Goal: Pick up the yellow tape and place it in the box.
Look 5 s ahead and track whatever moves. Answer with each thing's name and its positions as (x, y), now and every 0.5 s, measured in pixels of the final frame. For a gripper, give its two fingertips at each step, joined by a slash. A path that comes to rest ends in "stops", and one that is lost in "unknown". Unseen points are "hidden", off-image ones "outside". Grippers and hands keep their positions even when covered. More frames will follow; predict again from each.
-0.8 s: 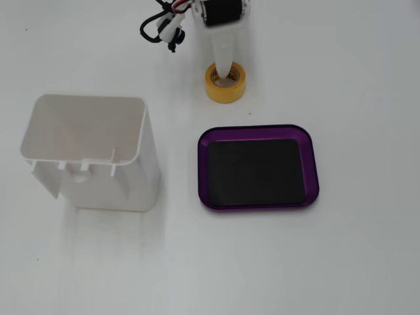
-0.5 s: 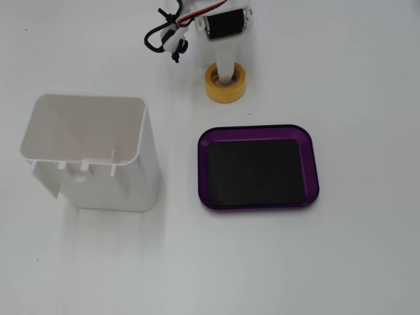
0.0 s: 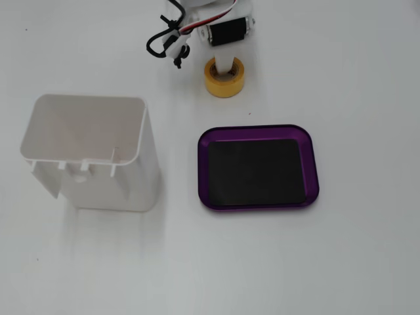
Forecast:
yellow tape roll: (224, 77) (241, 108) (256, 142) (260, 177) stops
white robot gripper: (223, 74)/(223, 69) (240, 107)/(239, 101) (253, 135)/(252, 127) (253, 119)/(251, 106) (245, 26)/(245, 23) (198, 49)/(198, 47) (198, 52)/(198, 50) stops

